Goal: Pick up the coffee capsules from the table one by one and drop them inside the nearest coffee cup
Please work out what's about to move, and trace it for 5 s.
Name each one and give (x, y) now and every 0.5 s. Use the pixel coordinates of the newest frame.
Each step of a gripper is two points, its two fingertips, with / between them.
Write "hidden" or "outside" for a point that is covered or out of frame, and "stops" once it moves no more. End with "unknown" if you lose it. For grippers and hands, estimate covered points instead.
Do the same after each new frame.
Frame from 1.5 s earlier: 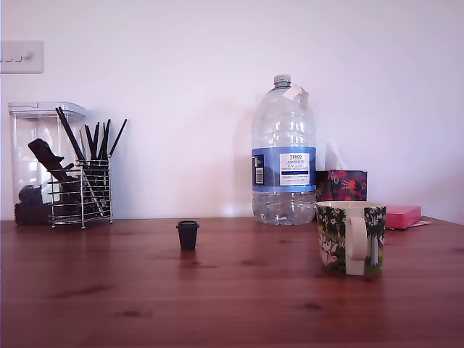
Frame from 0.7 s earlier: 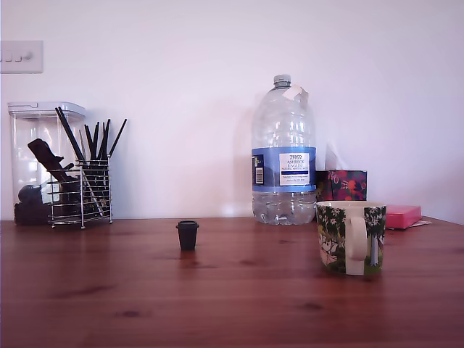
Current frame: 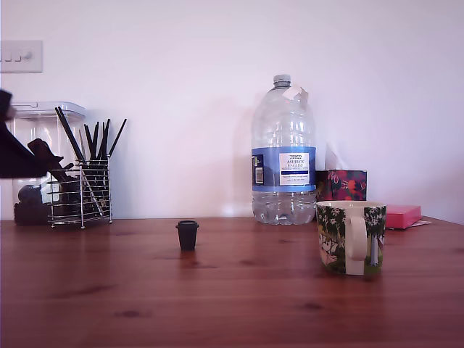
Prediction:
black coffee capsule: (187, 235) (187, 235) (187, 235) (187, 235) (187, 235) (187, 235) (187, 235) (187, 235) (187, 235) (187, 235) (216, 213)
black robot gripper: (46, 173)/(44, 171) (86, 184)/(82, 183) (125, 196)/(121, 195) (156, 211)/(152, 210) (175, 218)/(170, 217) (193, 228)/(187, 224) (202, 236)/(196, 230) (206, 241)/(198, 233) (206, 242)/(197, 234) (200, 243)/(196, 238) (228, 223)/(224, 219)

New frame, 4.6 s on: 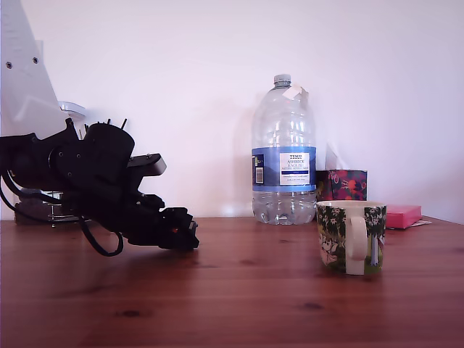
black coffee capsule: (187, 235) (223, 207) (259, 180) (295, 152) (320, 139) (337, 156) (351, 170) hidden hidden hidden hidden
black robot gripper: (199, 244)/(196, 239) (235, 218)/(231, 214) (271, 192)/(267, 189) (307, 166)/(302, 165) (332, 154)/(326, 154) (349, 172)/(340, 173) (364, 186)/(348, 188) (369, 184)/(333, 189) (340, 170)/(328, 172) (290, 141)/(286, 142) (240, 178)/(236, 180)

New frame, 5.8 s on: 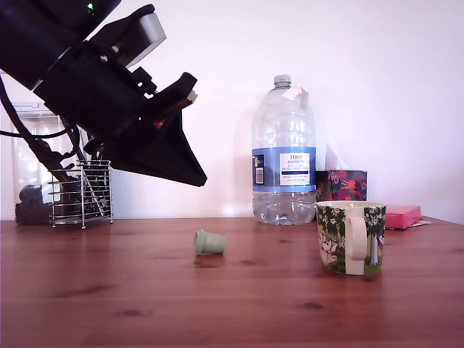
pale green coffee capsule: (210, 243) (263, 254) (300, 250) (294, 250) (288, 251) (290, 251) (295, 250) (293, 251) (292, 251) (293, 251) (297, 250)
black robot gripper: (205, 181)/(201, 183) (199, 199)/(195, 202) (212, 194)/(208, 196) (224, 198)/(220, 191) (227, 218)/(218, 185) (241, 201)/(229, 171) (270, 204)/(242, 193) (283, 215)/(251, 212) (294, 224)/(262, 223) (302, 230)/(270, 229) (310, 246)/(279, 244)

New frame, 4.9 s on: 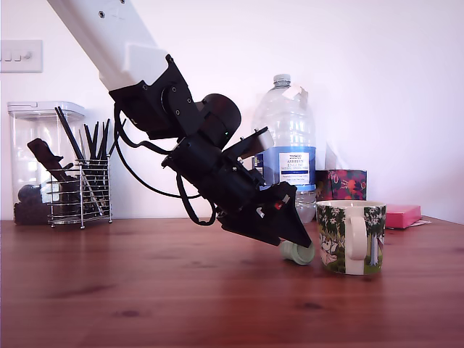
pale green coffee capsule: (297, 250) (294, 251) (292, 250) (289, 250) (293, 222) (307, 159) (345, 154) (339, 180) (340, 178) (351, 191) (361, 204)
black robot gripper: (310, 244)/(278, 243) (310, 251)/(279, 250) (307, 253)/(282, 253) (303, 254)/(282, 254) (307, 227)/(286, 227) (322, 165)/(302, 166) (361, 159)/(337, 162) (355, 184)/(331, 184) (356, 183)/(332, 183) (349, 181)/(328, 182) (341, 179)/(324, 180)

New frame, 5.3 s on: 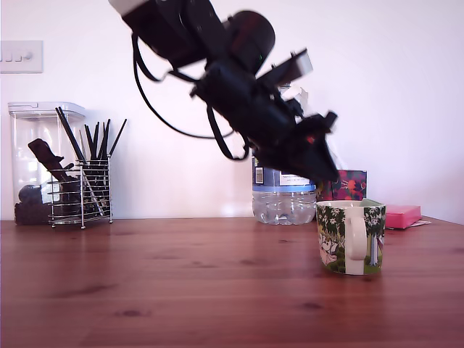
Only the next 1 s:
black robot gripper: (337, 178)/(322, 180) (263, 82)/(257, 84) (208, 43)/(204, 45)

